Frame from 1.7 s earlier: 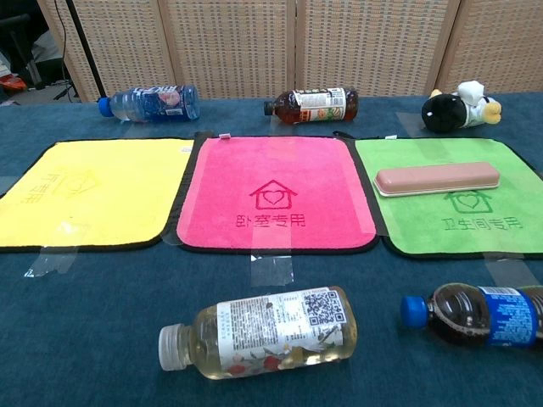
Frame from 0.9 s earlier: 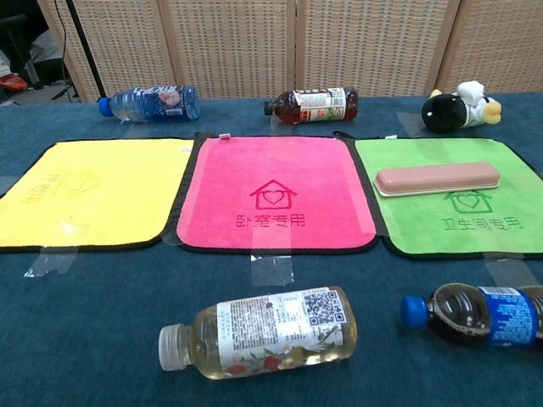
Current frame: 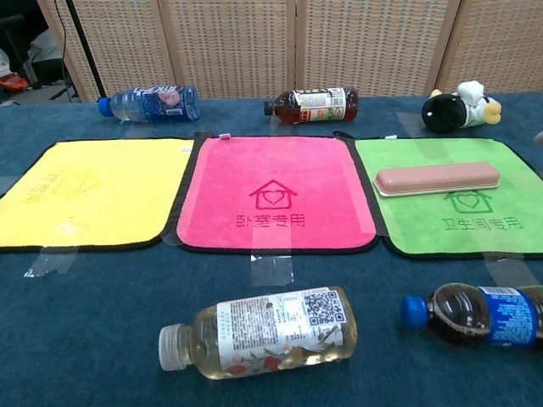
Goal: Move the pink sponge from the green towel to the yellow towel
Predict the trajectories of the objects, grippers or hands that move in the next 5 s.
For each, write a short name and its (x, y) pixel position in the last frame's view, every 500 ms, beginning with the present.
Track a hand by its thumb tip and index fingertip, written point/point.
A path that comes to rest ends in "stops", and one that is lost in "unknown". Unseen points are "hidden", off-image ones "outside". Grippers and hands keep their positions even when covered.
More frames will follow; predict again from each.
long pink case-like sponge: (437, 179) (437, 179) (437, 179) (437, 179) (437, 179) (437, 179) (437, 179) (433, 180) (425, 181) (407, 182) (375, 186)
right robot hand: outside outside (430, 142)/(425, 102) (455, 119)/(448, 102) (504, 136)/(499, 120) (506, 149)/(498, 132) (497, 158)/(489, 141) (486, 163)/(478, 145) (474, 168)/(466, 149) (459, 173)/(450, 154) (429, 179)/(419, 158)

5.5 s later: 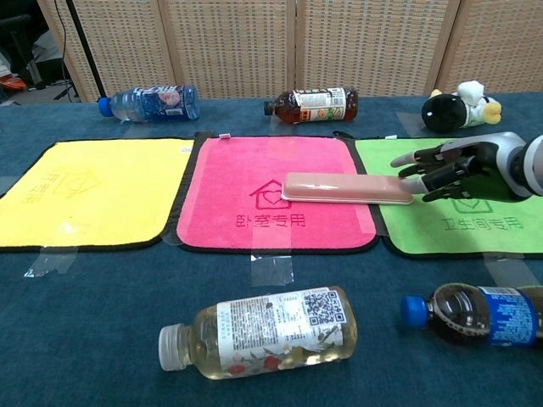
long pink case-like sponge: (347, 189) (314, 188) (292, 188) (277, 185) (271, 183) stops
right robot hand: (401, 185)/(392, 164) (368, 195)/(359, 171) (341, 200)/(333, 176) (307, 211)/(301, 184) (274, 218)/(269, 189) (286, 192)/(274, 160) (383, 190)/(348, 144) outside outside outside outside
left robot hand: outside outside outside outside outside outside outside outside outside (29, 288)/(110, 170) (124, 236)/(209, 154)

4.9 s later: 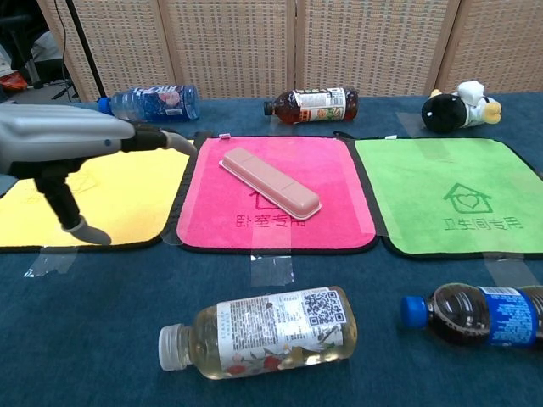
long pink case-like sponge: (271, 183) (271, 183) (271, 183) (271, 183) (267, 183) (250, 182) (222, 182) (191, 184) (143, 185) (101, 184) (84, 183)
left robot hand: (109, 241)/(195, 153) (184, 215)/(264, 159) (241, 215)/(312, 170) (272, 198)/(322, 180) (277, 181)/(312, 188) (247, 185)/(284, 190) (210, 186)/(249, 190) (172, 187)/(216, 192) (115, 189)/(162, 195) (86, 164)/(134, 155) (93, 113)/(143, 80)

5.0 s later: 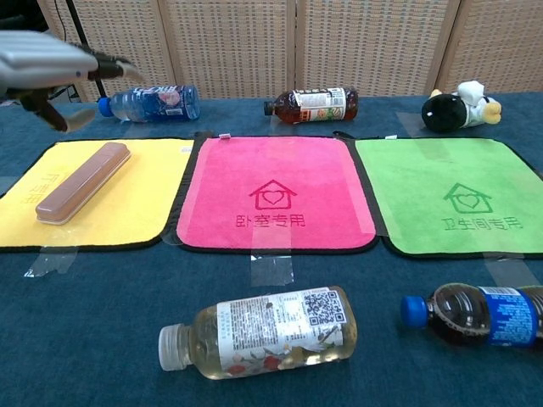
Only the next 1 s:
left robot hand: (93, 113)/(143, 80) (53, 164)/(103, 50) outside

